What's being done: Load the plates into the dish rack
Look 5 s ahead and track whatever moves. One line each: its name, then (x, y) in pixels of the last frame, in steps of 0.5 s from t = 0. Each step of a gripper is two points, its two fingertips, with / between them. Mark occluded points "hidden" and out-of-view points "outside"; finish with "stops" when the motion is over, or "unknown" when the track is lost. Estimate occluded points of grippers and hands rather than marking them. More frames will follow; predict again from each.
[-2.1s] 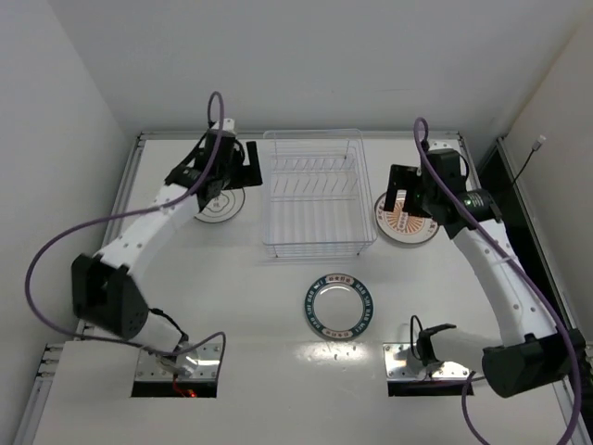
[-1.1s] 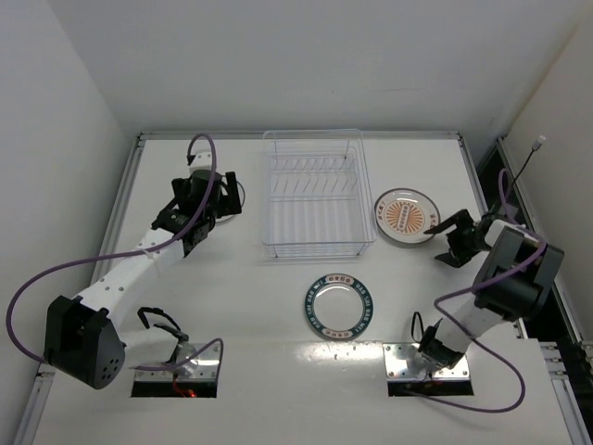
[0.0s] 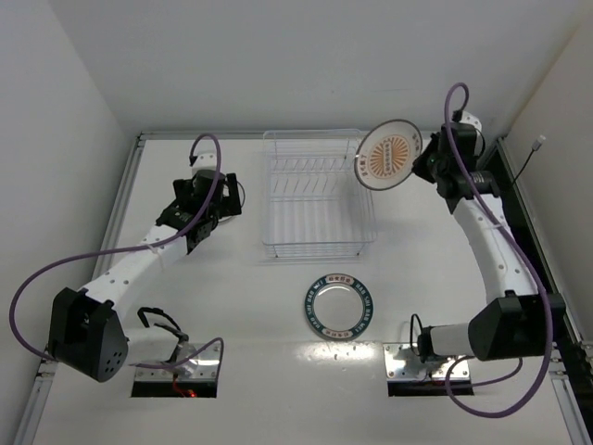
orange sunburst plate: (388, 155) (369, 167) (359, 157) (358, 153) (352, 157) (350, 162) stops
green-rimmed plate: (339, 307) (339, 307) (339, 307) (339, 307) (339, 307) (339, 307) (339, 307) (339, 307) (339, 307) (339, 306) (345, 291)
robot's right gripper: (417, 162)/(417, 162) (391, 159)/(391, 159) (379, 138)/(379, 138) (380, 136)/(380, 136) (367, 146)/(368, 146) (350, 155)/(358, 154) (383, 184)/(418, 188) (367, 288)/(390, 297) (366, 298)/(377, 311) (366, 303)/(367, 304) (372, 299)/(372, 299)

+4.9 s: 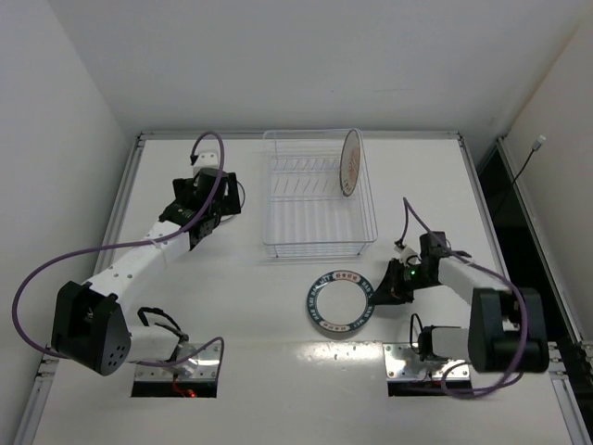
green-rimmed plate: (341, 301) (361, 245) (363, 170) (335, 141) hidden (338, 163) stops
white plate with thin dark rings: (219, 198) (219, 198) (219, 198) (219, 198) (219, 198) (219, 198) (219, 198) (219, 198) (223, 193) (223, 203) (211, 215)
robot's left gripper: (195, 204)/(228, 199) (193, 204)/(227, 199) (193, 204)/(227, 199) (193, 203)/(227, 199) (193, 203)/(227, 199) (193, 205)/(227, 200) (180, 218)/(211, 207) (192, 230)/(212, 210) (210, 218)/(210, 218) (200, 198)/(200, 198) (199, 189)/(199, 189)
robot's right gripper: (370, 301)/(370, 301) (389, 260)/(389, 260) (382, 171)/(382, 171) (350, 132)/(350, 132) (354, 141)/(354, 141) (345, 163)/(345, 163) (326, 160)/(348, 158) (330, 161)/(357, 158) (331, 169)/(359, 165) (309, 185)/(332, 181) (290, 203)/(305, 199)

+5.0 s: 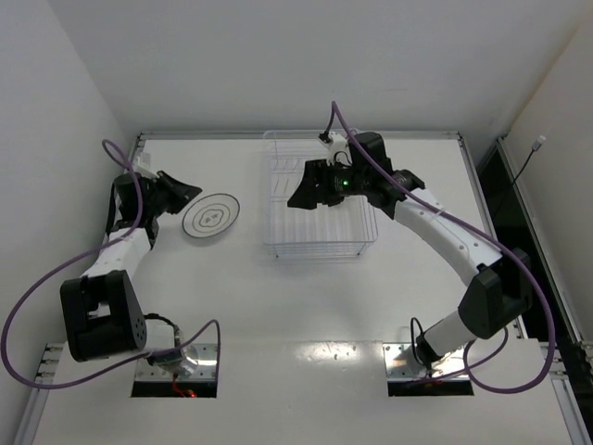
white plate with thin dark rings: (210, 215) (202, 220) (202, 222) (203, 223) (211, 219) (223, 204) (221, 184) (227, 168) (236, 172) (241, 172) (244, 175)
robot's left gripper: (199, 189)/(199, 189) (184, 232)/(195, 220) (184, 229)/(196, 216) (158, 218)/(172, 204) (172, 238)/(183, 225) (208, 225)/(208, 225) (197, 194)/(197, 194) (206, 194)/(206, 194) (221, 196)/(221, 196) stops
robot's right gripper: (290, 203)/(305, 199) (291, 201)/(305, 198) (295, 202)/(309, 200) (296, 204)/(309, 202) (297, 203)/(311, 201) (303, 201)/(316, 200) (305, 205)/(317, 204) (292, 201)/(301, 201) (268, 178)/(278, 180) (264, 171)/(275, 174) (280, 167)/(291, 170)

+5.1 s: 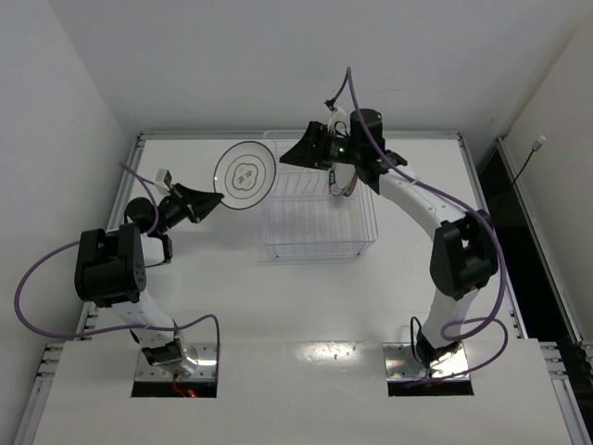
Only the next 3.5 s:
white plate with thin dark rings: (245, 175) (245, 176) (261, 167) (305, 155) (337, 158) (338, 163) stops
robot's right gripper: (281, 160)/(292, 163) (267, 171)/(277, 174) (263, 177)/(263, 177) (330, 137)/(330, 137) (346, 162)/(347, 162) (344, 163)/(344, 163) (330, 166)/(355, 165) (372, 169)/(408, 170)

